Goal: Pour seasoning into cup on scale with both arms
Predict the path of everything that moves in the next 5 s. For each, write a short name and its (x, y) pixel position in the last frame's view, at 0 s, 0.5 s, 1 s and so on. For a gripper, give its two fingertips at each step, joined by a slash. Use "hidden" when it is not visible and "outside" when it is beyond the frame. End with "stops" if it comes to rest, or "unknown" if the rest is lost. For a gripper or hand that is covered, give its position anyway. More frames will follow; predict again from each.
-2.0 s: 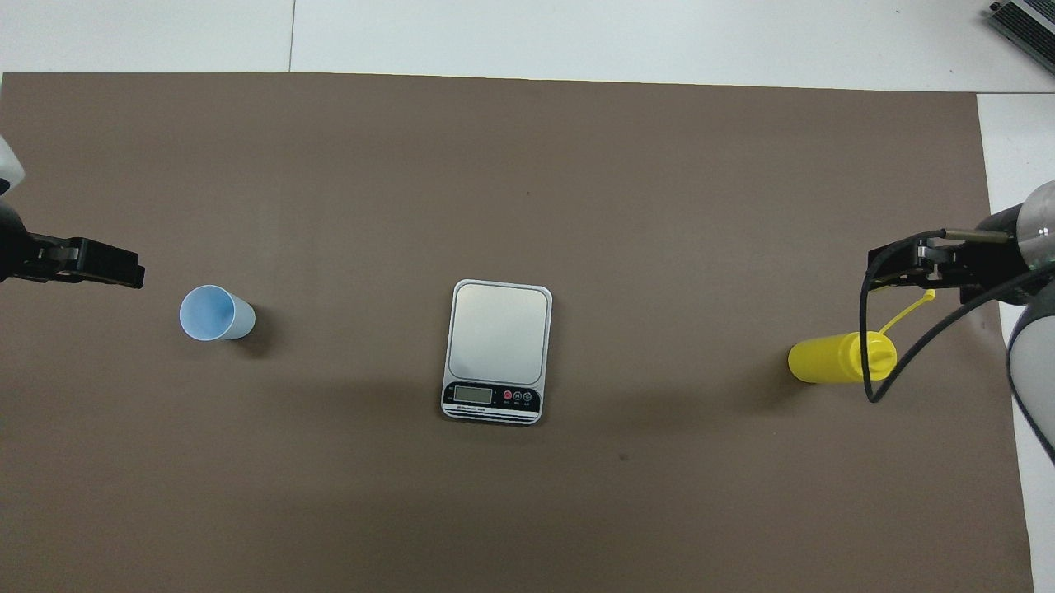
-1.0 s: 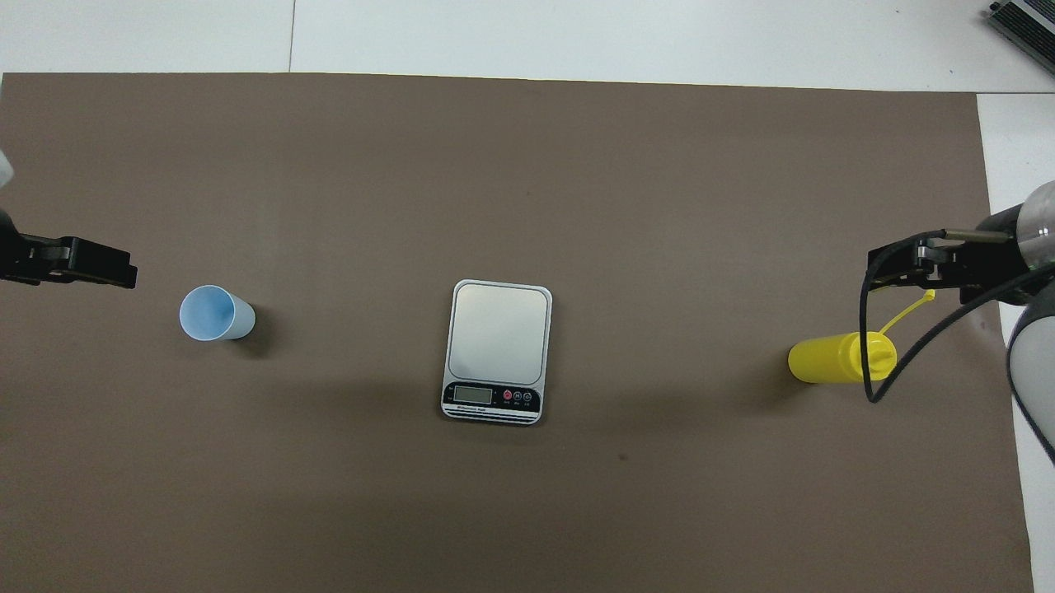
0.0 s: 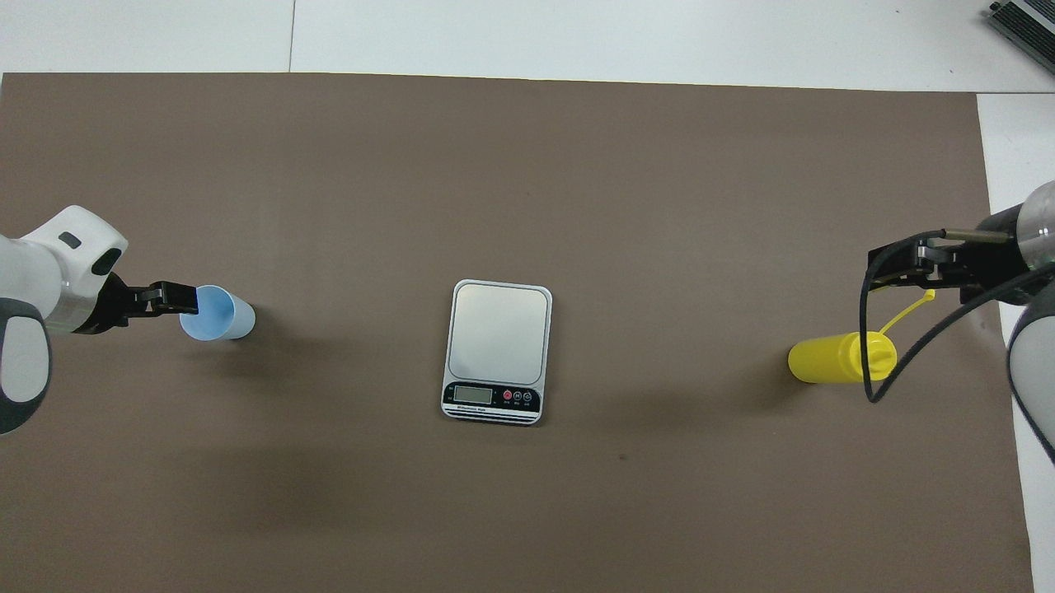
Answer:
light blue cup: (216, 313) (216, 313) (216, 313) (217, 308) (231, 268) (382, 298) (465, 310) (493, 319) stops
robot's left gripper: (190, 305)/(124, 317) (207, 316)/(144, 329) (210, 323)/(174, 332) (199, 313)/(197, 313) (204, 265)/(201, 265) (363, 294)/(360, 294) (441, 304)/(438, 304) (469, 315)/(466, 315) (472, 321)/(470, 321) (483, 322)/(463, 323) (454, 279)/(388, 287)

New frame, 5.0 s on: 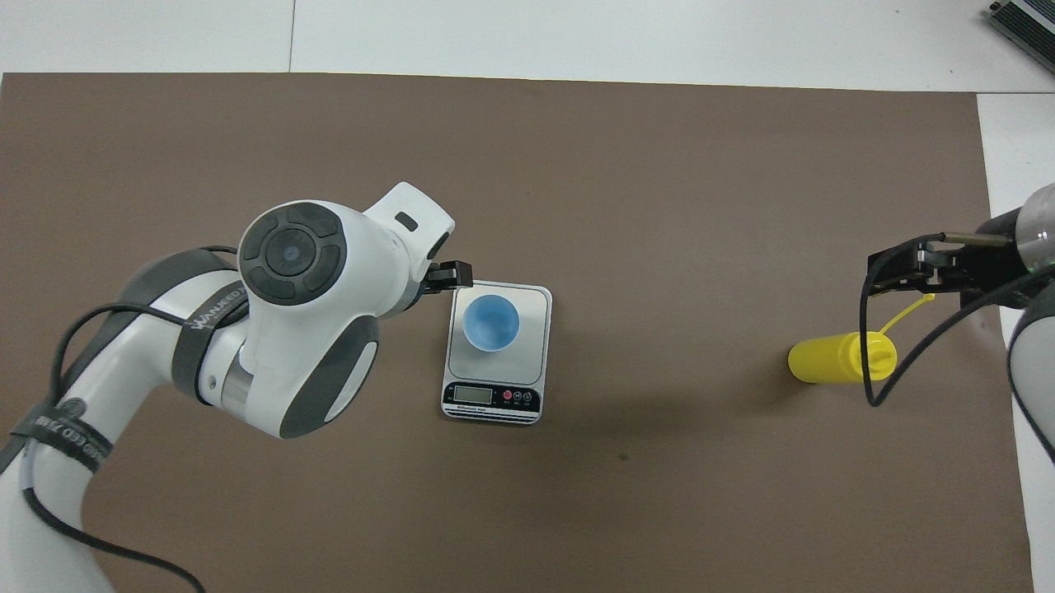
yellow squeeze bottle: (842, 357) (842, 357) (842, 357) (842, 357) (842, 357) (842, 356) (835, 346) (798, 313) (722, 261) (641, 251) (607, 244)
robot's left gripper: (451, 278)/(383, 286) (330, 272)/(253, 271) (191, 280)/(107, 272) (121, 271)/(30, 257) (91, 272)/outside (101, 277)/(10, 269) (111, 277)/(21, 268) (114, 284)/(25, 276) stops
robot's right gripper: (962, 297)/(873, 285) (1001, 296)/(914, 275) (1023, 324)/(965, 267) (995, 342)/(968, 275) (921, 357)/(906, 294) (861, 381)/(850, 319) (815, 370)/(806, 325) (786, 334)/(782, 291) (730, 284)/(730, 240) (659, 274)/(651, 229) (622, 269)/(602, 226)

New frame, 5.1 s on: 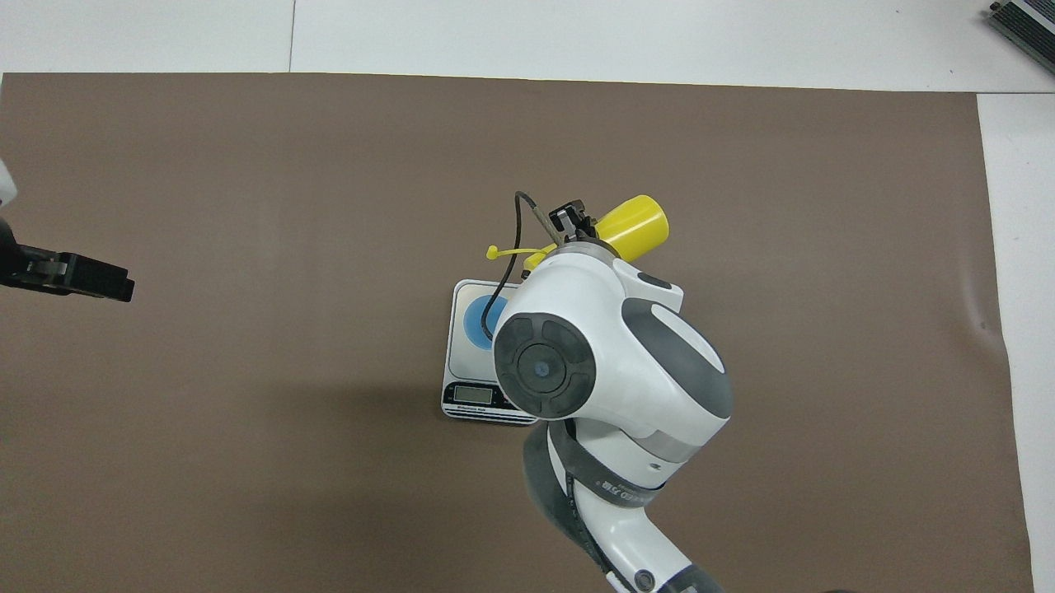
yellow squeeze bottle: (605, 241) (582, 236) (571, 242) (539, 238) (536, 222) (516, 228) (518, 221) (557, 206) (606, 208) (645, 228) (693, 239)
robot's right gripper: (613, 265)/(591, 223) (597, 247)/(564, 216) (589, 246)/(552, 224) (554, 242)/(511, 224) (556, 219)/(511, 204) (538, 225)/(491, 209) (539, 216)/(492, 199) (574, 214)/(532, 185) (620, 230)/(592, 188) (651, 252)/(639, 202) (695, 268)/(694, 220)

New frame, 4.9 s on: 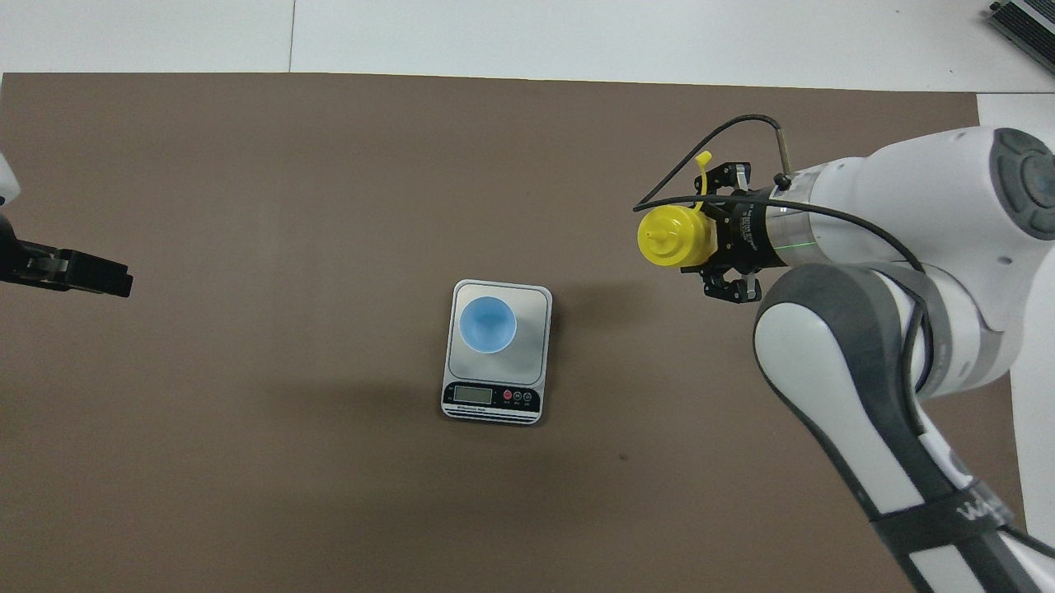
yellow squeeze bottle: (678, 236) (742, 251) (800, 280) (801, 295) (803, 295) (801, 295) (806, 288) (813, 287) stops
robot's right gripper: (688, 265)/(684, 216) (732, 287)/(734, 242) (778, 308)/(783, 268) (781, 320)/(783, 281) (784, 320)/(785, 280) (801, 317)/(802, 267) (822, 323)/(821, 259) (891, 323)/(865, 258) (923, 316)/(862, 277) (930, 279)/(847, 257) (940, 282)/(852, 261)

